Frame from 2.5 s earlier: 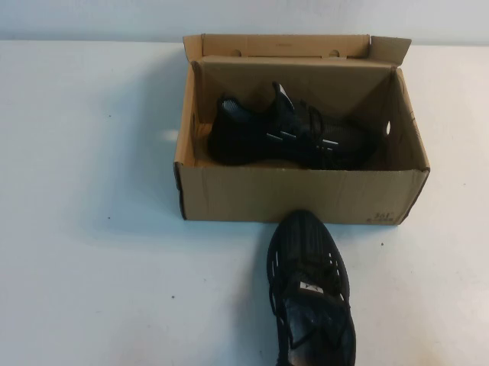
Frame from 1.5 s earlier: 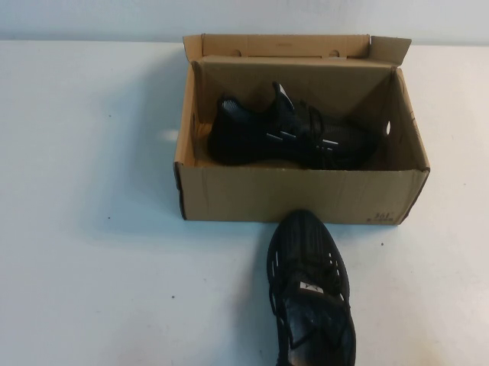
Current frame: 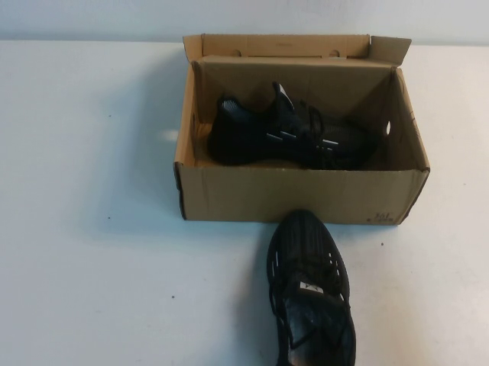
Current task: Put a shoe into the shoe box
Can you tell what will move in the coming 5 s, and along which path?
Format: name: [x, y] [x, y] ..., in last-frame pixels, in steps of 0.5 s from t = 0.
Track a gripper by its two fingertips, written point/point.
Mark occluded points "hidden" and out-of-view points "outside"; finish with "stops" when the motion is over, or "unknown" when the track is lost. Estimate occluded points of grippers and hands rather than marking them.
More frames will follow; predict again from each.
black sneaker: [312, 299] [312, 299] [312, 299] [312, 299] [312, 299] [312, 299] [312, 299] [312, 297] [309, 293] [292, 283] [278, 249]
robot's right gripper: outside outside outside outside [424, 211]/[426, 208] [338, 297]/[351, 272] [313, 297]/[325, 273] [315, 294]/[319, 285] [314, 270]/[314, 268] [289, 243]/[289, 240] [280, 192]/[279, 189]

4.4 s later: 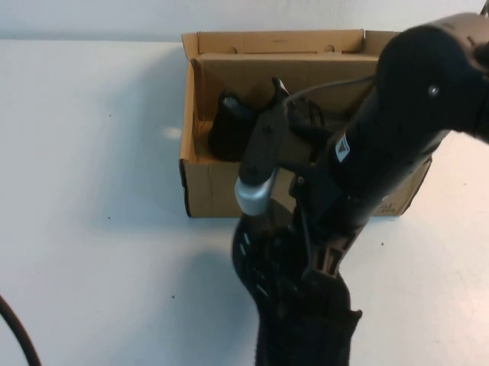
black sneaker: [296, 291] [277, 249] [282, 246] [286, 242] [283, 243] [286, 237] [286, 235] [281, 231] [275, 228] [281, 195] [290, 147]
robot's left gripper: outside outside [20, 251]/[20, 251] [93, 228]/[104, 230] [116, 214]/[156, 211] [129, 177]/[159, 162] [129, 157]/[150, 135] [128, 164]/[152, 134] [181, 182]/[203, 156] [192, 157]/[198, 151] [184, 98]/[189, 92]
robot's right gripper: [299, 253]/[299, 251] [277, 196]/[277, 193] [299, 174]/[297, 171] [273, 188]/[271, 185] [269, 191]/[268, 188] [276, 178]/[274, 175] [277, 176]/[275, 173] [273, 172]/[272, 169] [263, 166]/[261, 163] [280, 160]/[279, 157] [276, 101]/[276, 99]

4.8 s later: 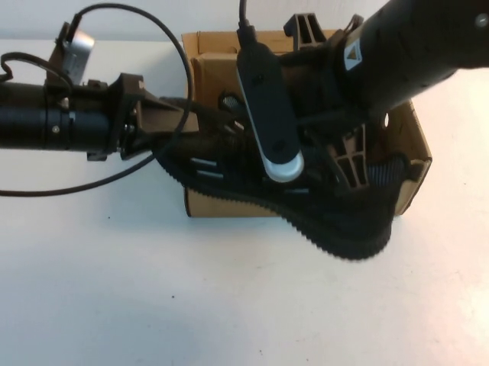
black sneaker: [284, 175] [300, 106] [306, 93] [306, 109] [306, 109] [311, 100] [317, 90] [315, 87] [311, 93] [298, 102] [281, 109]
robot's left gripper: [190, 128]/[195, 122] [201, 73]/[206, 67] [229, 71]/[233, 66] [236, 99]/[239, 93] [240, 100]/[247, 86] [245, 105]/[254, 82] [248, 100]/[258, 72] [241, 99]/[251, 65] [237, 89]/[245, 51] [210, 53]/[215, 15] outside
robot's right gripper: [281, 138]/[280, 135] [284, 67]/[283, 64] [306, 51]/[306, 49] [304, 84]/[303, 82] [307, 86]/[306, 83] [313, 77]/[313, 75] [317, 58]/[317, 56] [314, 54]/[314, 52] [315, 42]/[315, 40] [299, 60]/[299, 58] [279, 60]/[278, 58]

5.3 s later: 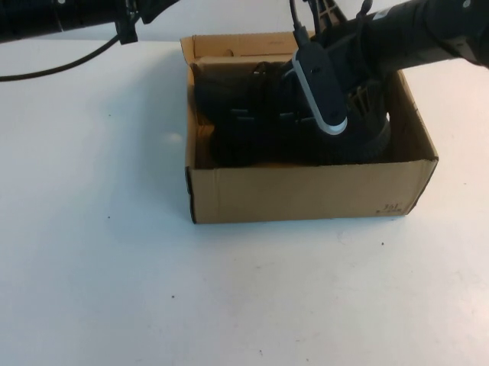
black sneaker: [290, 113] [284, 115] [277, 118] [272, 123] [269, 130] stops
cardboard shoe box: [306, 130] [297, 129] [289, 128] [284, 128] stops
black sneaker: [295, 133] [288, 133] [282, 132] [278, 132] stops
robot's left gripper: outside outside outside [206, 1]/outside [207, 13]/[207, 12] [183, 57]/[183, 57] [177, 58]/[190, 52] [179, 63]/[192, 56] [188, 64]/[202, 58] stops
robot's right gripper: [288, 71]/[287, 69] [276, 104]/[276, 101] [278, 99]/[278, 77] [297, 51]/[307, 32] [304, 88]/[319, 84] [301, 141]/[324, 152] [279, 128]/[299, 146] [288, 144]/[310, 160] [282, 123]/[301, 141] [281, 113]/[300, 130] [317, 123]/[340, 136]

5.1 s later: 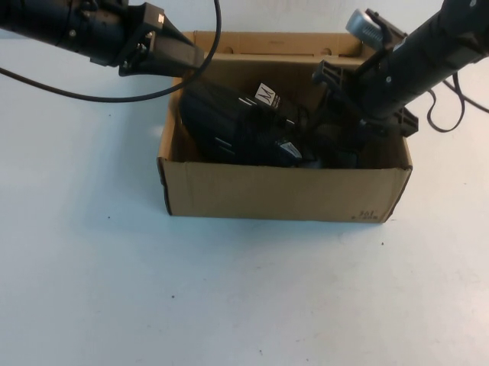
black sneaker: [267, 133] [270, 132] [259, 122] [251, 118] [249, 118] [243, 117] [237, 118] [246, 125] [251, 137] [253, 147] [254, 149]
cardboard shoe box: [284, 128] [285, 127] [275, 118] [268, 113] [266, 112] [260, 111] [252, 111] [251, 111] [251, 114] [249, 117] [248, 117]
black sneaker: [278, 130] [278, 129] [269, 120] [263, 115] [261, 115] [257, 113] [251, 113] [250, 113] [250, 116] stops
robot's right gripper: [312, 127]/[335, 141] [303, 114]/[325, 129] [281, 92]/[299, 111] [274, 103]/[292, 122] [261, 96]/[276, 116] [256, 105]/[265, 119] [255, 110]/[255, 111] [250, 85]/[251, 86] [261, 113]/[262, 114] [263, 138]/[264, 139] [255, 90]/[271, 102]

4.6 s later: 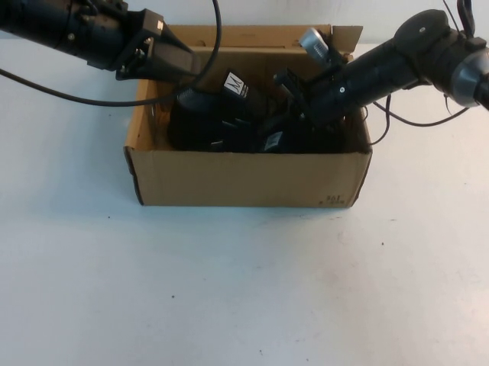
robot's left gripper: [184, 70]/[198, 65] [186, 70]/[196, 66] [180, 57]/[182, 56] outside [19, 33]/[19, 33] outside outside outside outside outside outside
robot's right gripper: [262, 134]/[265, 138] [262, 81]/[277, 90] [318, 57]/[318, 57] outside outside outside outside outside outside stops

